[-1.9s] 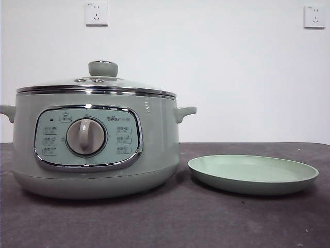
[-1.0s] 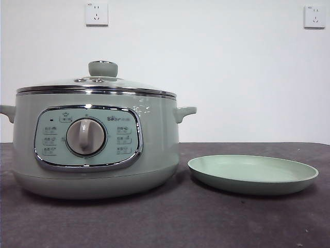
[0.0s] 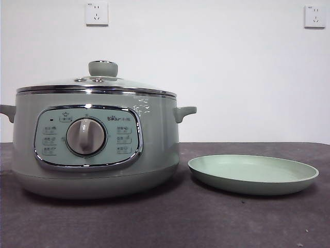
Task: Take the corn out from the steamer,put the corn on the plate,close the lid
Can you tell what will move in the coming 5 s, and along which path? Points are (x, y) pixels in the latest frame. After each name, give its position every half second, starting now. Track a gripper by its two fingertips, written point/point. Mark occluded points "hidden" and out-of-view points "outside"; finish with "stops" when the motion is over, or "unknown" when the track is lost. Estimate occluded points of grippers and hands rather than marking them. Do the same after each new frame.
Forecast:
glass steamer lid: (96, 84) (96, 84) (96, 84) (96, 84) (96, 84) (97, 75) (75, 27) hidden hidden hidden hidden
left gripper: outside (24, 11)/(45, 1) (60, 46)/(90, 34) (85, 73)/(121, 63) (92, 78)/(119, 72) (93, 64)/(116, 63) outside outside outside outside outside
right gripper: outside (309, 0)/(320, 10) (309, 0)/(320, 10) (308, 0)/(319, 10) (308, 0)/(319, 10) (293, 0)/(307, 10) (234, 0)/(254, 16) (137, 30)/(171, 49) (99, 103)/(135, 109) (98, 120)/(124, 117) (185, 42)/(207, 39)

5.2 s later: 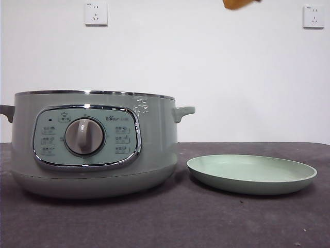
glass steamer lid: hidden hidden hidden hidden (77, 0) (77, 5) (83, 32) (102, 66) (104, 81) (104, 81) (89, 79)
yellow corn cob: (240, 1) (251, 107) (251, 163) (252, 167) stops
left gripper: outside outside outside outside outside outside outside (103, 59)/(127, 58) (100, 72)/(123, 69) (100, 72)/(123, 70) (87, 68)/(111, 67)
right gripper: (236, 3)/(259, 0) (236, 114)/(259, 109) (236, 169)/(256, 162) (236, 173)/(259, 166) (231, 167)/(264, 161) (237, 116)/(270, 115) (250, 44)/(284, 48) (267, 16)/(301, 20) (270, 11)/(305, 15) stops

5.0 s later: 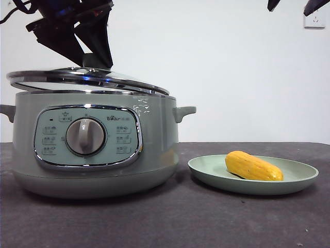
glass steamer lid: (89, 79) (92, 81) (95, 82) stops
left gripper: (87, 68)/(111, 67) (91, 72)/(114, 70) (88, 73)/(128, 65) outside outside outside outside outside outside outside outside

